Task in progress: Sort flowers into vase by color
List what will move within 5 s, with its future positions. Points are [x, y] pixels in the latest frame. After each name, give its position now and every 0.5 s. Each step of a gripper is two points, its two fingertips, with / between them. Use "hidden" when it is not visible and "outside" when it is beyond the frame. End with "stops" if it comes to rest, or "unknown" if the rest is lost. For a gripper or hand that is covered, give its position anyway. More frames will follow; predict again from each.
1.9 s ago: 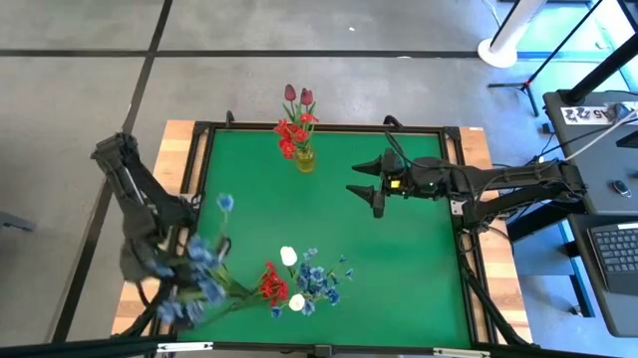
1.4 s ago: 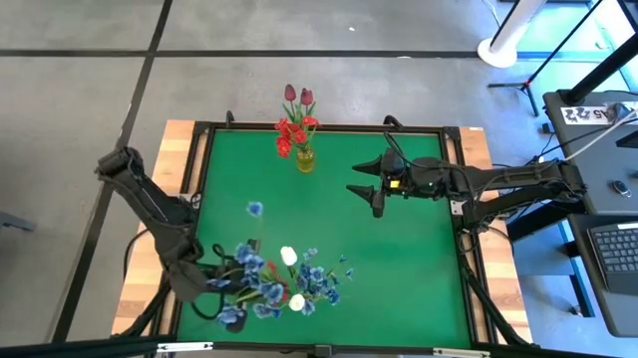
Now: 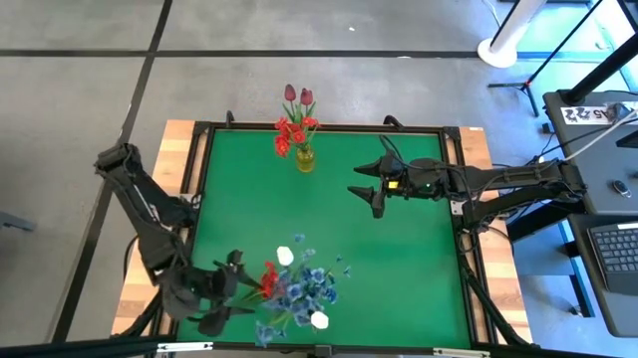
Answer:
red flower bunch: [260, 287] [258, 286] [260, 276] [266, 247] [265, 203] [278, 168] [308, 158] [330, 159] [334, 155] [343, 125] [342, 121]
robot's left gripper: [262, 289]/[256, 312] [239, 293]/[241, 312] [241, 283]/[245, 299] [253, 264]/[253, 265] [252, 195]/[252, 196] [279, 184]/[279, 184] [321, 174]/[321, 174] [331, 178]/[331, 179] [329, 172]/[328, 179] [271, 145]/[273, 160] [258, 156]/[260, 170]
robot's right gripper: [348, 187]/[354, 170] [349, 187]/[355, 170] [349, 187]/[355, 171] [349, 188]/[355, 171] [348, 188]/[354, 171] [325, 201]/[323, 178] [323, 187]/[325, 165] [324, 182]/[324, 169] [324, 175]/[324, 172] [330, 141]/[330, 140] [330, 138]/[330, 138]

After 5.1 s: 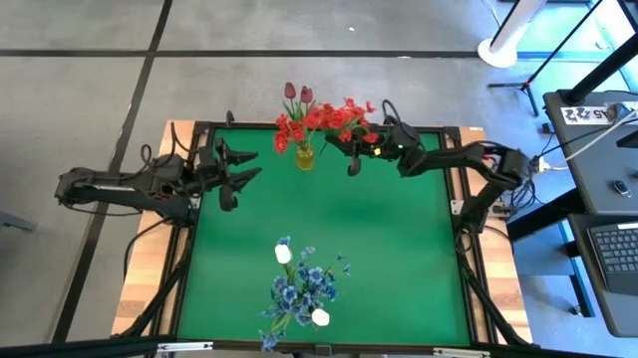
red flower bunch: [341, 121] [328, 119] [314, 120] [304, 132] [309, 146] [308, 145] [304, 140] stops
robot's left gripper: [258, 156]/[260, 169] [260, 158]/[264, 170] [260, 158]/[264, 170] [260, 158]/[264, 169] [260, 158]/[264, 169] [260, 158]/[264, 170] [260, 158]/[264, 170] [260, 159]/[265, 170] [262, 164]/[266, 174] [243, 162]/[244, 172] [246, 170]/[247, 177]
robot's right gripper: [326, 136]/[326, 136] [314, 125]/[314, 125] [306, 131]/[306, 131] [305, 141]/[305, 137] [308, 150]/[309, 134] [314, 150]/[316, 130] [315, 150]/[316, 130] [325, 145]/[327, 127] [347, 149]/[350, 132] [376, 170]/[380, 151] [400, 169]/[404, 155]

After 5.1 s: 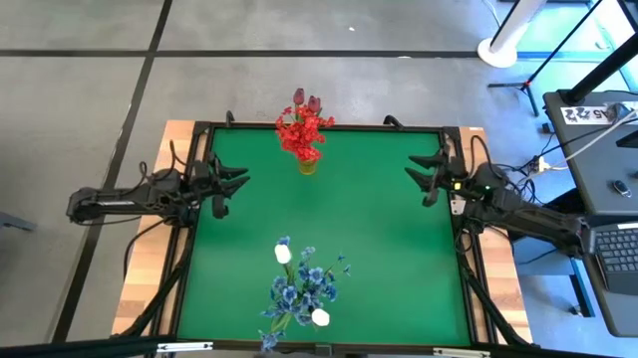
robot's left gripper: [248, 171]/[249, 178] [251, 179]/[251, 181] [254, 190]/[254, 190] stops
robot's right gripper: [405, 168]/[408, 157] [414, 173]/[414, 172] [405, 182]/[405, 182] [402, 186]/[402, 186] stops

